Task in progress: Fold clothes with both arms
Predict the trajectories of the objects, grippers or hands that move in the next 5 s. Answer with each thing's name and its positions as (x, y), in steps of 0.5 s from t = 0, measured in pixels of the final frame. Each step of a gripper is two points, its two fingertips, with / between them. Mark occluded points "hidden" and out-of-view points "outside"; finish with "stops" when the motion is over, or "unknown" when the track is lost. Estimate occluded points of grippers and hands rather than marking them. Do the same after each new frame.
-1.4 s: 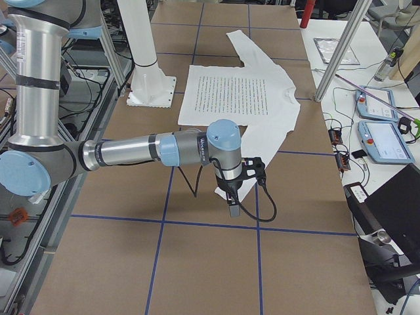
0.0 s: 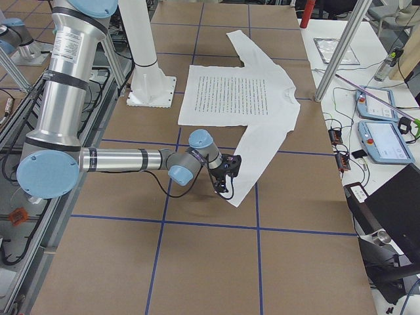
white long-sleeved printed shirt: (248, 105) (248, 105) (248, 105) (248, 105) (248, 105) (248, 102) (247, 98) (246, 96) (245, 93) stops
robot's right gripper: (231, 177)/(227, 192) (228, 183)/(224, 195) (223, 188)/(220, 199) (222, 189)/(219, 198) (223, 186)/(223, 186) (251, 154)/(251, 155) (279, 99)/(279, 99) (272, 68)/(272, 68) (260, 64)/(260, 64) (249, 61)/(249, 61) (246, 53)/(245, 58)

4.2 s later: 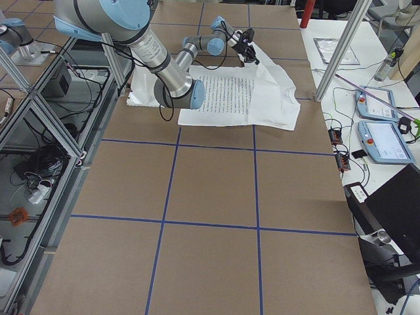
robot's left gripper: outside outside outside outside outside outside/(240, 5) (239, 15)/(236, 20) (234, 26)/(232, 31) (230, 31)/(228, 36) (229, 33)/(227, 37) (228, 34)/(227, 36)
robot's right gripper: (254, 64)/(254, 64) (247, 59)/(247, 59) (245, 51)/(243, 58) (262, 59)/(258, 69) (271, 76)/(271, 87) (265, 110)/(270, 126) (255, 131)/(259, 148) stops

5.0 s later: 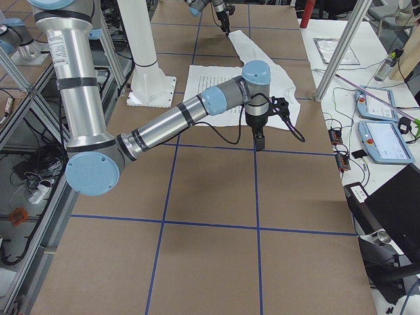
robot's left gripper: (228, 34)/(227, 36) (228, 35)/(227, 37) (228, 36)/(228, 36) (235, 34)/(235, 34) (253, 34)/(253, 34) (266, 40)/(266, 40) (263, 60)/(263, 60) (242, 85)/(242, 85) (234, 93)/(233, 95) (244, 76)/(239, 81) (256, 48)/(249, 55)
robot's right gripper: (255, 132)/(259, 150) (255, 133)/(259, 150) (255, 132)/(259, 150) (255, 132)/(259, 150) (255, 132)/(259, 150) (255, 133)/(259, 151) (255, 133)/(259, 151) (254, 134)/(258, 152) (255, 134)/(259, 152) (257, 124)/(262, 141) (257, 106)/(260, 118)

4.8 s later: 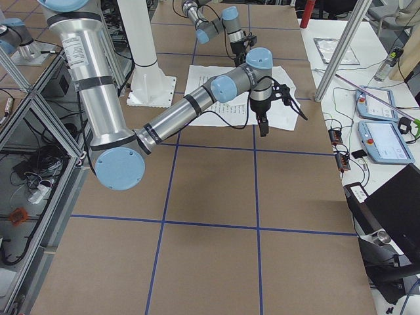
robot's left gripper: (250, 63)/(245, 69) (258, 36)/(250, 43) (256, 24)/(248, 31) (256, 23)/(247, 29) (256, 23)/(247, 29) (256, 23)/(247, 29) (256, 23)/(247, 30) (256, 23)/(247, 30) (255, 23)/(247, 30) (255, 24)/(247, 30) (250, 26)/(243, 32)
robot's right gripper: (259, 114)/(263, 129) (256, 100)/(257, 110) (255, 89)/(255, 97) (245, 85)/(245, 92) (241, 89)/(241, 94) (239, 92)/(239, 97) (238, 96)/(239, 99) (243, 98)/(243, 98) (251, 110)/(251, 111) (251, 112)/(252, 116) (239, 95)/(240, 104)

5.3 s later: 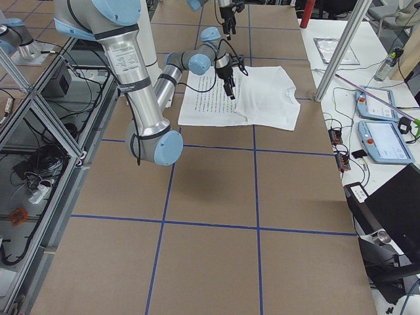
robot's left gripper: (234, 35)/(229, 41) (211, 51)/(209, 56) (198, 59)/(197, 64) (197, 63)/(196, 68) (194, 65)/(192, 69) (193, 66)/(192, 69) (192, 66)/(192, 69) (191, 68)/(190, 68) (191, 65)/(191, 65) (194, 62)/(194, 62) (196, 60)/(196, 60)
robot's right gripper: (233, 88)/(233, 99) (218, 99)/(216, 112) (207, 105)/(204, 118) (206, 105)/(203, 118) (206, 105)/(203, 118) (206, 105)/(203, 118) (206, 105)/(203, 118) (205, 105)/(203, 118) (203, 108)/(199, 120) (194, 109)/(189, 121) (187, 115)/(182, 124)

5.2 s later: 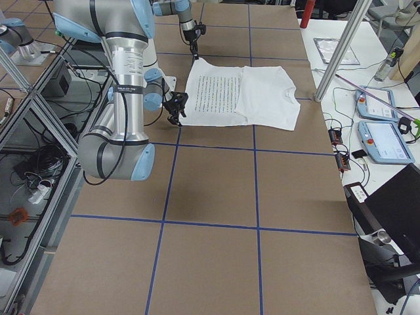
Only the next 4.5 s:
white long-sleeved printed shirt: (243, 96) (243, 96) (243, 96) (243, 95) (235, 93) (228, 90) (230, 90) (236, 92) (240, 95) (241, 96)
robot's left gripper: (197, 60)/(197, 60) (198, 59)/(198, 60) (198, 59)/(198, 59) (198, 58)/(198, 58) (190, 40)/(190, 40) (189, 27)/(188, 27) (219, 32)/(219, 32) (247, 36)/(247, 36) (260, 53)/(260, 53) (261, 61)/(261, 63)
robot's right gripper: (185, 117)/(181, 126) (183, 119)/(180, 126) (181, 120)/(179, 125) (180, 120)/(180, 120) (172, 101)/(172, 101) (171, 87)/(171, 88) (201, 82)/(201, 83) (235, 87)/(235, 87) (255, 99)/(255, 100) (262, 110)/(261, 112)

